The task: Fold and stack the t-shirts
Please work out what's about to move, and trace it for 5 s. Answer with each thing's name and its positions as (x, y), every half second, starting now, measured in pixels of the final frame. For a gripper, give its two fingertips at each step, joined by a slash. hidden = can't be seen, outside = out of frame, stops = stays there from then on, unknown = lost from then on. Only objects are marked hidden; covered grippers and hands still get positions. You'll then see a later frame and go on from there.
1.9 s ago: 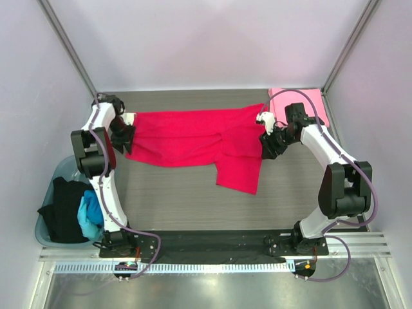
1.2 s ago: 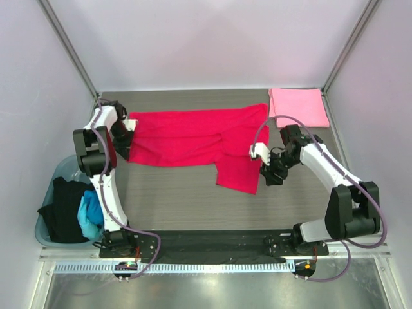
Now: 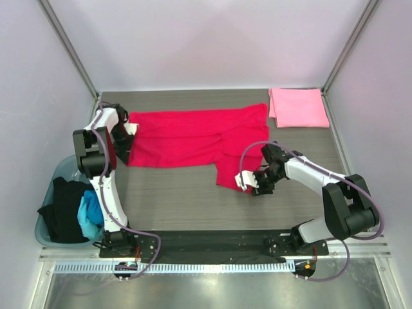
red t-shirt: (207, 142) (207, 142) (207, 145) (205, 146) (203, 140) (202, 134) (203, 131) stops
robot's left gripper: (127, 164)/(127, 164) (127, 164)/(127, 164) (124, 167)/(124, 167) (124, 157)/(124, 157) (128, 130)/(128, 130) (130, 129)/(130, 129) (129, 119)/(129, 119) (123, 120)/(130, 122) (124, 124)/(129, 125) (127, 137)/(133, 139) (135, 146)/(135, 146)
robot's right gripper: (256, 195)/(253, 185) (254, 193)/(254, 192) (261, 186)/(261, 186) (264, 179)/(264, 179) (255, 145)/(255, 145) (259, 112)/(259, 112) (255, 101)/(255, 101) (252, 99)/(252, 99) (252, 97)/(252, 97) (251, 97)/(251, 97) (256, 97)/(256, 97)

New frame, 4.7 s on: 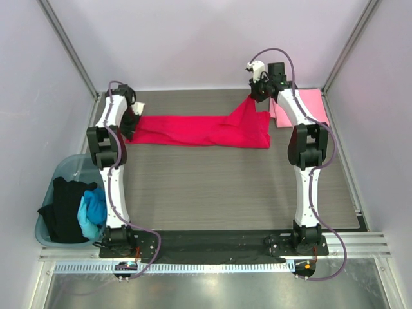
red t-shirt: (203, 129) (208, 129) (209, 132) (207, 135) (207, 135) (207, 135) (207, 135) (206, 135) (205, 136) (205, 136) (205, 143)
robot's left gripper: (132, 141)/(132, 141) (137, 150)/(137, 150) (139, 157)/(139, 157) (139, 165)/(139, 165) (139, 165)/(139, 165) (138, 164)/(138, 164) (137, 165)/(137, 165) (134, 164)/(134, 164) (134, 163)/(134, 163) (133, 163)/(133, 163) (131, 166)/(131, 166)
robot's right gripper: (252, 97)/(252, 97) (258, 98)/(258, 98) (256, 99)/(260, 97) (271, 120)/(277, 117) (267, 135)/(272, 132) (267, 139)/(273, 136) (269, 140)/(270, 140) (278, 145)/(279, 144) (271, 143)/(275, 141) (264, 140)/(268, 138) (274, 145)/(274, 145)

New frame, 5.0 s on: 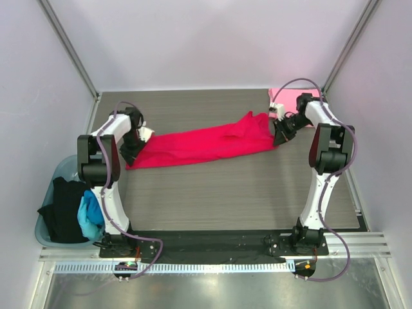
red t-shirt: (205, 144) (206, 153) (207, 157) stops
robot's left gripper: (131, 166)/(131, 166) (129, 171)/(129, 172) (126, 148)/(130, 150) (131, 151)/(137, 153) (135, 153)/(137, 154) (131, 152)/(131, 152) (129, 155)/(129, 155) stops
robot's right gripper: (274, 145)/(274, 145) (279, 162)/(280, 161) (281, 145)/(284, 141) (256, 138)/(258, 134) (257, 136)/(259, 131) (256, 140)/(258, 136) (250, 149)/(251, 144) (243, 151)/(244, 145) (243, 152)/(244, 147) (242, 151)/(243, 150) (236, 139)/(236, 138)

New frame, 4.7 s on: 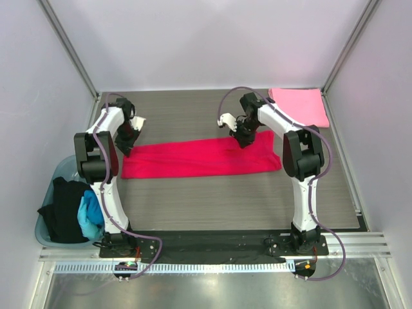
robot's left gripper: (128, 156)/(128, 156) (128, 156)/(128, 156) (124, 133)/(134, 138) (128, 165)/(132, 173) (132, 171)/(136, 177) (131, 178)/(133, 182) (130, 186)/(133, 189) (136, 195)/(136, 195) (171, 202)/(171, 202) (203, 215)/(203, 217) (222, 196)/(223, 202)
robot's right gripper: (241, 147)/(241, 147) (230, 138)/(231, 133) (239, 127)/(243, 121) (249, 136)/(254, 130) (258, 137)/(264, 132) (265, 141)/(272, 137) (265, 146)/(266, 145) (251, 123)/(251, 123) (232, 103)/(232, 103) (217, 96)/(217, 96) (221, 85)/(229, 81)

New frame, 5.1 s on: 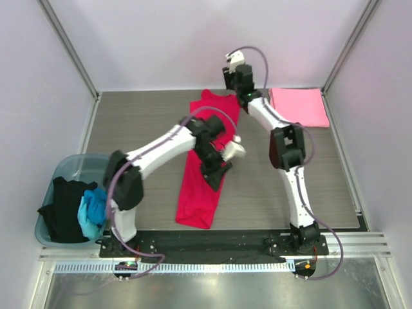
red t-shirt: (207, 157) (207, 157) (207, 157) (207, 157) (222, 155) (224, 155) (224, 155) (224, 155) (224, 156) stops
robot's left gripper: (216, 186)/(218, 191) (176, 172)/(182, 171) (171, 191)/(180, 186) (171, 196)/(179, 190) (175, 200)/(184, 194) (187, 202)/(195, 198) (199, 214)/(207, 211) (210, 218)/(214, 217) (207, 215)/(207, 215) (196, 223)/(205, 220) (202, 219)/(211, 215)
robot's right gripper: (227, 78)/(237, 75) (232, 116)/(245, 116) (226, 160)/(237, 165) (226, 157)/(227, 157) (242, 149)/(250, 153) (250, 178)/(256, 181) (243, 202)/(249, 204) (243, 212)/(244, 212) (248, 215)/(248, 215) (247, 216)/(255, 218) (245, 216)/(253, 219)

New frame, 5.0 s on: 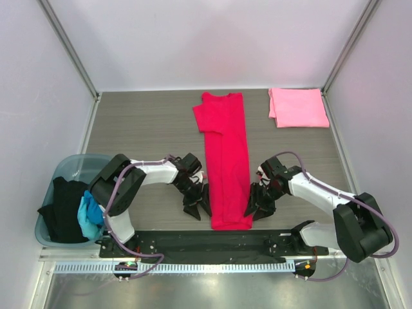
red t-shirt: (225, 158) (225, 158) (225, 155) (224, 149) (224, 142) (224, 137) (224, 134) stops
robot's left gripper: (202, 219)/(211, 215) (209, 223)/(215, 221) (217, 222)/(217, 222) (211, 200)/(211, 200) (209, 179)/(209, 179) (208, 164)/(208, 164) (210, 153)/(210, 153) (208, 150)/(208, 150) (207, 147)/(208, 147) (188, 146)/(203, 145) (197, 175)/(210, 167)
robot's right gripper: (245, 216)/(253, 219) (246, 222)/(249, 223) (247, 221)/(248, 221) (245, 195)/(245, 195) (246, 181)/(246, 181) (243, 163)/(244, 163) (243, 152)/(243, 152) (241, 148)/(242, 148) (240, 145)/(241, 145) (251, 131)/(258, 135) (244, 157)/(251, 167)

